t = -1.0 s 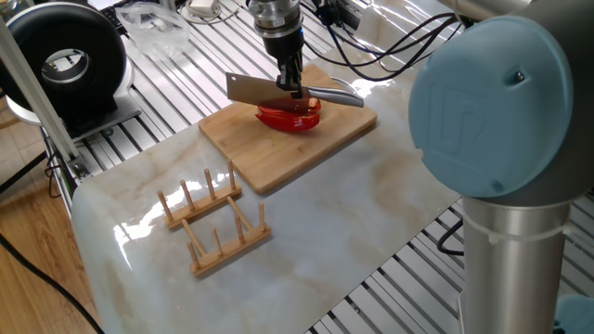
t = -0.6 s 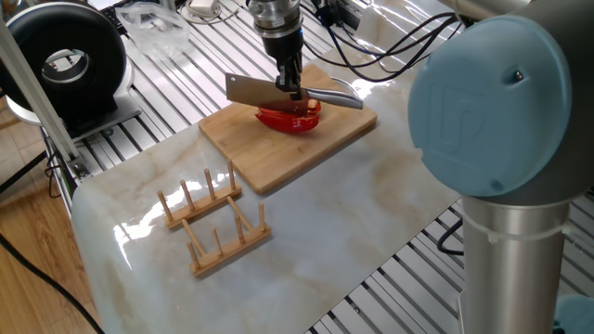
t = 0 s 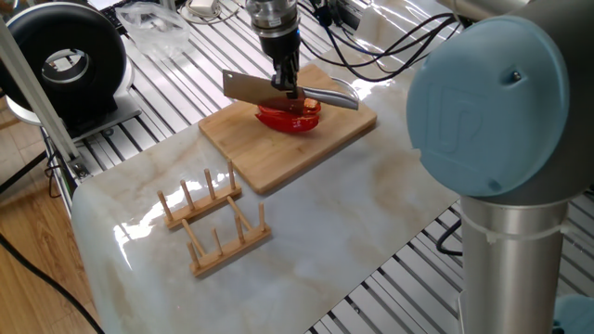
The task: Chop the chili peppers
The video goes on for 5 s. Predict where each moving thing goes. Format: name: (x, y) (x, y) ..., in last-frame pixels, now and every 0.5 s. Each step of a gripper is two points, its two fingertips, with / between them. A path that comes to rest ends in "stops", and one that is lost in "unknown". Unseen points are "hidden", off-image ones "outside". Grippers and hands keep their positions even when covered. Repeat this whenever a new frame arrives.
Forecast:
steel cleaver: (283, 94) (277, 96) (273, 97) (268, 98) (260, 98) (252, 98) (253, 97) (263, 84) (274, 73) (294, 65) (311, 68)
gripper: (292, 97)/(292, 97) (286, 97)/(286, 97) (283, 100)/(283, 100) (280, 102)/(280, 101) (269, 100)/(270, 100) (266, 101)/(266, 100) (263, 100)/(264, 100) (271, 90)/(271, 90) (286, 76)/(286, 75) (307, 69)/(307, 68) (324, 72)/(324, 71)

